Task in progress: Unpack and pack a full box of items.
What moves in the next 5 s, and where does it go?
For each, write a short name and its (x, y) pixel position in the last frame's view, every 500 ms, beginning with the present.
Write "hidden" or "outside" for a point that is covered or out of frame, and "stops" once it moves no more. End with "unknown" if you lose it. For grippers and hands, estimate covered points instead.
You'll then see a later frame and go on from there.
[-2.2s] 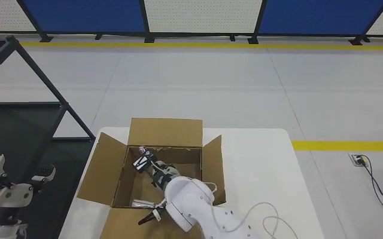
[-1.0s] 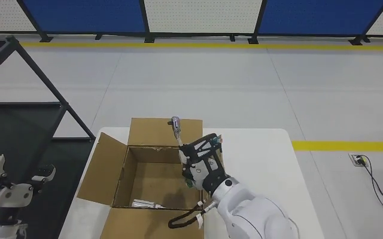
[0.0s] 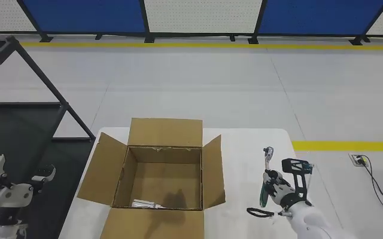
ratchet wrench with green handle: (266, 177) (267, 190) stops
robot's left gripper: (27, 165) (27, 165) (27, 165) (27, 165) (27, 165) (26, 170) (27, 171) (27, 171) (32, 168) (56, 176) (62, 180)
robot's right gripper: (269, 177) (271, 191) (270, 192) (271, 192) (259, 166) (187, 152) (160, 154) (162, 157) (167, 172) (163, 175) (162, 176)

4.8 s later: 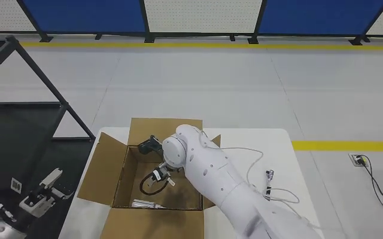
clear plastic squeeze bottle: (147, 205) (147, 207) (147, 210) (147, 212) (147, 212) (146, 211) (151, 203) (160, 193) (166, 187) stops
robot's left gripper: (62, 180) (75, 189) (85, 192) (84, 191) (81, 191) (83, 192) (82, 191) (82, 192) (85, 195) (83, 196) (78, 198)
robot's right gripper: (163, 174) (163, 184) (165, 198) (161, 206) (161, 207) (161, 209) (161, 205) (173, 197) (175, 191) (171, 184) (169, 189)

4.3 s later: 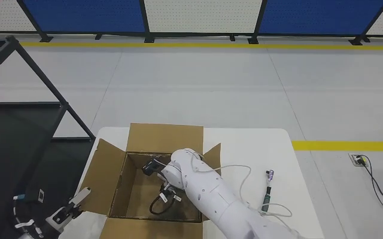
clear plastic squeeze bottle: (169, 183) (167, 185) (164, 186) (162, 188) (162, 188) (160, 188) (158, 188) stops
robot's left gripper: (85, 196) (79, 197) (77, 201) (72, 205) (68, 209) (64, 216) stops
robot's right gripper: (170, 186) (170, 187) (164, 187) (164, 188) (166, 190) (163, 189) (158, 186) (162, 192) (164, 195) stops

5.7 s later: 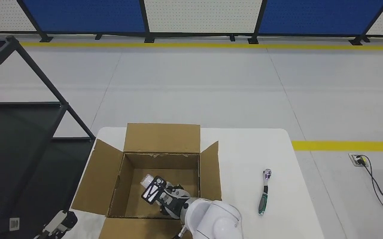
clear plastic squeeze bottle: (155, 188) (166, 177) (211, 168) (241, 165) (245, 165) (247, 165) (252, 170) (265, 181) (271, 187) (281, 191) (283, 193)
robot's right gripper: (163, 193) (163, 185) (215, 173) (241, 172) (248, 171) (248, 171) (248, 172) (266, 186) (271, 190) (284, 193) (286, 197)

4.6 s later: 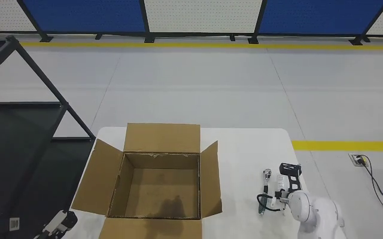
robot's right gripper: (284, 194) (286, 198) (290, 188) (290, 174) (279, 163) (264, 174) (284, 184) (291, 182) (291, 182) (287, 186) (286, 186)

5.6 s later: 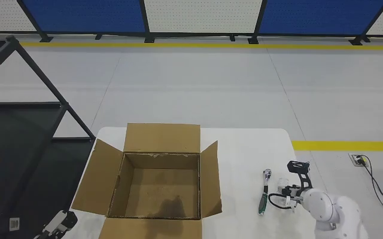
clear plastic squeeze bottle: (284, 194) (282, 194) (281, 188) (268, 176) (245, 165) (215, 164) (175, 162) (173, 160) (173, 160) (169, 160) (163, 159)
open cardboard box: (154, 184) (154, 184) (154, 184) (154, 184) (154, 184) (155, 184) (160, 184) (166, 185) stops
robot's right gripper: (288, 191) (285, 193) (287, 190) (268, 177) (249, 167) (217, 165) (177, 161) (177, 161) (177, 161) (177, 161) (163, 170)

